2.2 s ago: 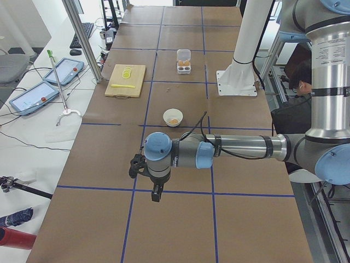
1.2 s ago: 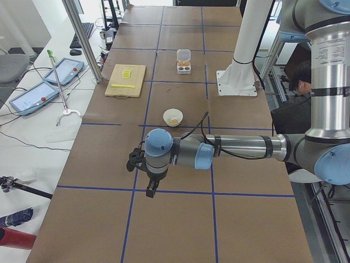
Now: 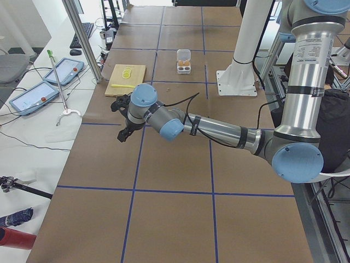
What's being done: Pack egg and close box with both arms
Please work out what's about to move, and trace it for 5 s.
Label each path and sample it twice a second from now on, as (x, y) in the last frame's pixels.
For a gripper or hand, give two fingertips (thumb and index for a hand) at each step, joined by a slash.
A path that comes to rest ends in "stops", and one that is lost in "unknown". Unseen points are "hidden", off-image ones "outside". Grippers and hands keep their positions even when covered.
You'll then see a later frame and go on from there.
robot's left gripper: (124, 140)/(138, 128) (131, 121)/(144, 110) (152, 116)/(160, 104) (165, 120)/(169, 108) (170, 121)/(171, 112) (170, 120)/(171, 111) (172, 122)/(173, 113) (173, 123)/(174, 115) stops

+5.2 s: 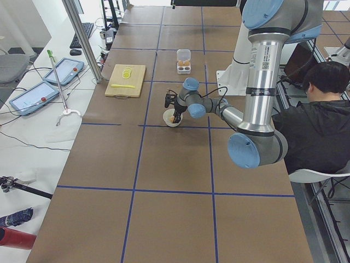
brown egg: (172, 119) (172, 117) (168, 105) (163, 91) (163, 77) (169, 66) (176, 60) (180, 60) (182, 62) (183, 61) (185, 61)
robot's left gripper: (174, 123)/(175, 116) (174, 123)/(175, 116) (173, 117)/(173, 111) (166, 104)/(168, 99) (161, 79)/(164, 74) (171, 69)/(175, 65) (175, 63)/(180, 60) (178, 63)/(184, 61) (183, 64)/(188, 62) stops

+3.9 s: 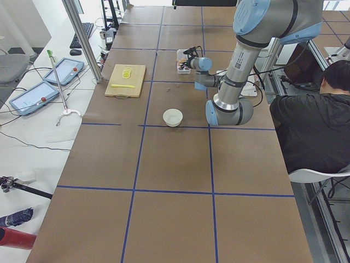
brown egg: (182, 62) (183, 61) (184, 61) (186, 60) (186, 62) (186, 64) (186, 66) (187, 67) (187, 67) hidden hidden
robot's left gripper: (182, 64)/(187, 61) (185, 64)/(190, 62) (185, 63)/(190, 61) (185, 63)/(190, 61) (184, 65)/(189, 63) (184, 66)/(189, 64) (185, 67)/(191, 64) (184, 64)/(192, 60) (181, 56)/(189, 52) (174, 56)/(182, 51) (151, 68)/(159, 60)

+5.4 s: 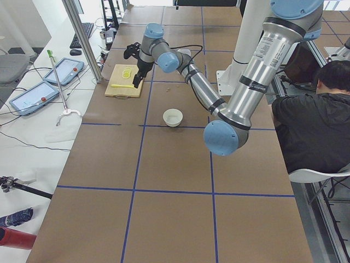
person's hand: outside outside outside outside outside outside outside (285, 106)/(281, 104) (279, 108)/(274, 106) (275, 108)/(270, 106) (274, 108)/(270, 106)
robot's left gripper: (136, 87)/(144, 77) (121, 139)/(132, 127) (144, 184)/(150, 166) (155, 193)/(162, 173) stops
robot's right gripper: (177, 10)/(176, 6) (177, 10)/(176, 6) (177, 10)/(176, 6) (176, 12)/(176, 8) (180, 27)/(180, 24) (180, 46)/(181, 44) (179, 54)/(180, 51) (175, 48)/(177, 43) (172, 34)/(172, 27) (175, 12)/(173, 7) (182, 4)/outside

